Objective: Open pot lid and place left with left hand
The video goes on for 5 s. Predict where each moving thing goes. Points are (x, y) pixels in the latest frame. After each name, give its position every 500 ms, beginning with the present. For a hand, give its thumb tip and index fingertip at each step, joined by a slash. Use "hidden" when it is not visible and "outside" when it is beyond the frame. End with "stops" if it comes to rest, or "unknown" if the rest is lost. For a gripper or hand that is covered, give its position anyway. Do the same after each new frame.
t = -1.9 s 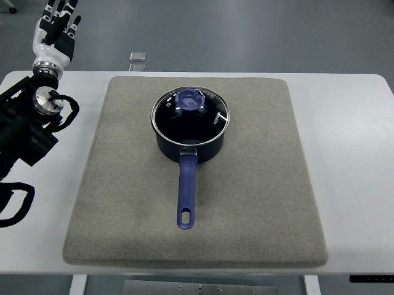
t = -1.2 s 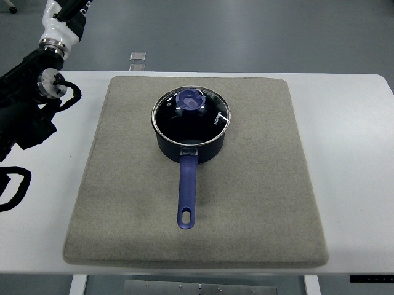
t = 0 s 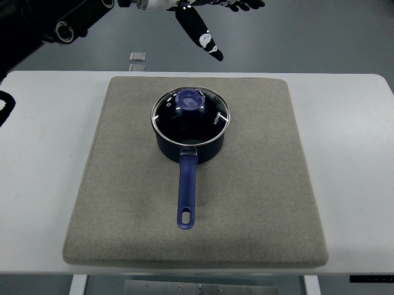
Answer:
left robot hand: (222, 60)/(264, 5) (199, 84)/(246, 49) (190, 94)/(237, 67) (195, 81)/(239, 47) (197, 84)/(241, 51) (193, 94)/(240, 69) (170, 104)/(222, 87) (166, 112)/(215, 100) (165, 113)/(212, 101) (164, 115)/(210, 101) (164, 116)/(209, 102)

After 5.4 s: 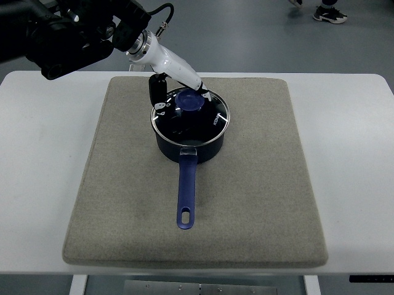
glass lid with blue knob: (190, 116) (190, 116) (191, 116) (192, 113) (192, 111) (193, 107) (192, 97) (166, 69) (123, 70) (106, 101) (100, 128)
left robot hand: (165, 118)/(209, 104) (171, 119)/(213, 106) (179, 114)/(211, 104) (184, 110)/(210, 102) (185, 108)/(212, 100) (188, 104)/(213, 97) (190, 94)/(213, 88) (167, 67)/(184, 59) (123, 68)/(139, 59) (106, 99)/(122, 91) (99, 127)/(115, 118)

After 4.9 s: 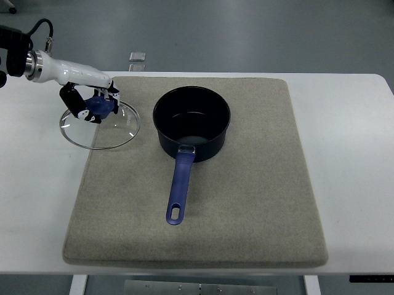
glass lid with blue knob: (100, 123) (105, 134) (112, 131) (117, 129) (123, 130) (127, 130) stops
left robot hand: (100, 122)/(116, 114) (104, 134)/(119, 125) (110, 131)/(124, 121) (116, 130)/(129, 118) (122, 131)/(136, 117) (125, 131)/(142, 113) (117, 130)/(145, 96) (121, 78)/(139, 27) outside outside outside

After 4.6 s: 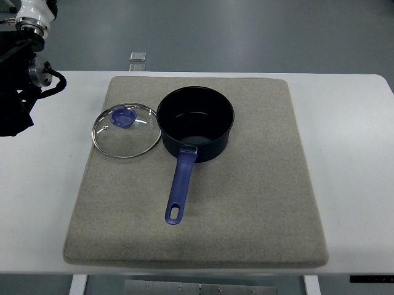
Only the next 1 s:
robot's left hand: outside outside (101, 6)

